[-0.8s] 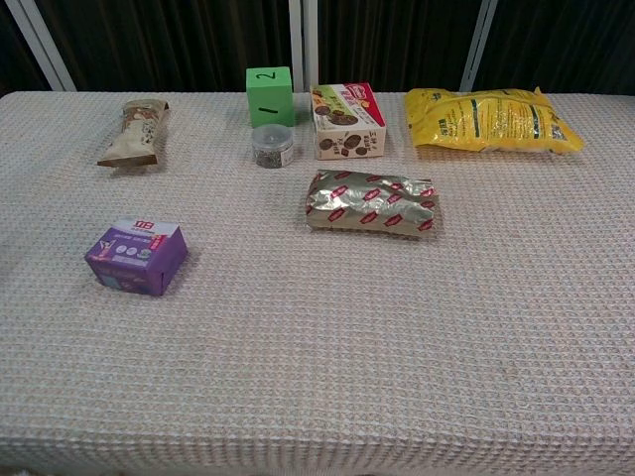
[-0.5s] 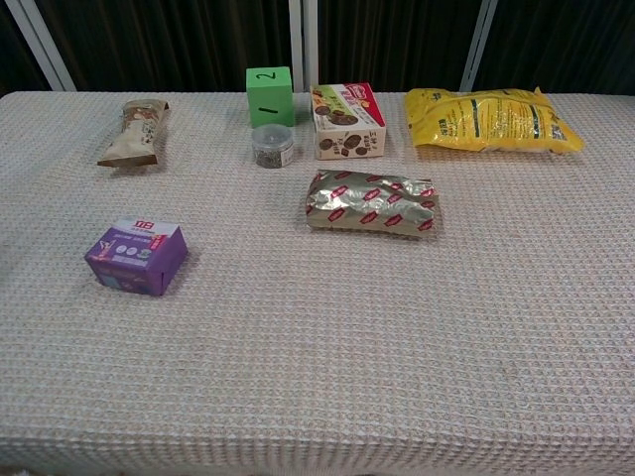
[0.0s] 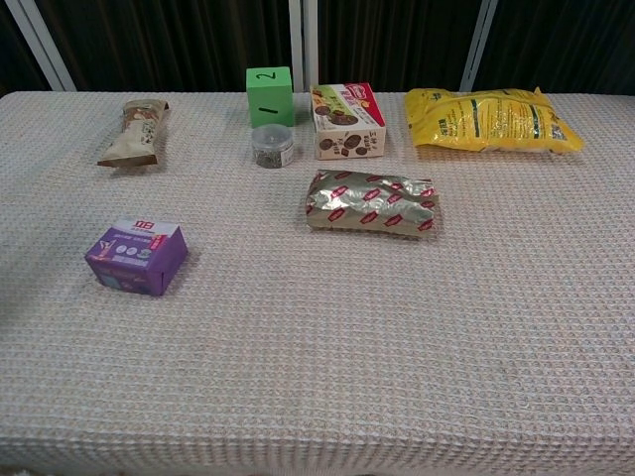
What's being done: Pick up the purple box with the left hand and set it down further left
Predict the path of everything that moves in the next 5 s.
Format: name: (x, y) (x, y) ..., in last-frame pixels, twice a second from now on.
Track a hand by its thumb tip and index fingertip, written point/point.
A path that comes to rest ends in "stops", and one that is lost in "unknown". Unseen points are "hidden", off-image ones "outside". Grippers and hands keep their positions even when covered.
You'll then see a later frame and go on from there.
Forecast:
purple box: (137, 257) (137, 257) (137, 257) (137, 257) (137, 243) (85, 192) (62, 211) (71, 225) (75, 227) stops
left robot hand: outside (42, 273)/(106, 152) (87, 285)/(153, 178) (102, 278)/(161, 182) (108, 257)/(159, 161) (61, 210)/(128, 110) (42, 224)/(118, 142) (39, 244)/(121, 150) (26, 241)/(110, 133) (28, 246)/(93, 135) (39, 254)/(84, 143)

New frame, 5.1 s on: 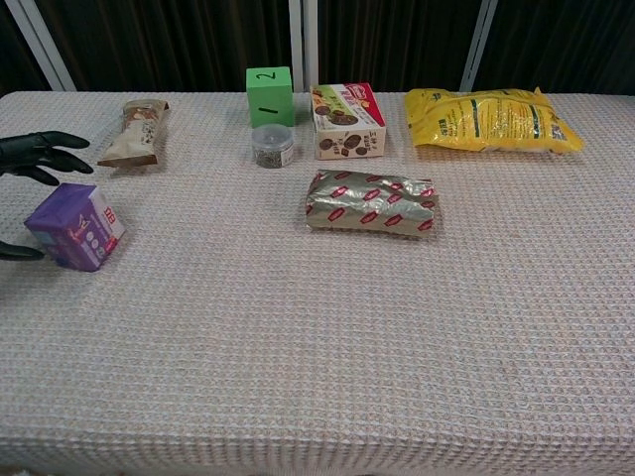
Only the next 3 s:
purple box: (75, 227) (74, 228) (60, 204) (20, 196) (12, 231) (42, 244) (41, 244)
left robot hand: (44, 255)/(89, 144) (62, 245)/(101, 143) (53, 222)/(97, 120) (17, 215)/(86, 135) (7, 249)/(104, 188) (28, 251)/(113, 170) (0, 193)/(32, 94)

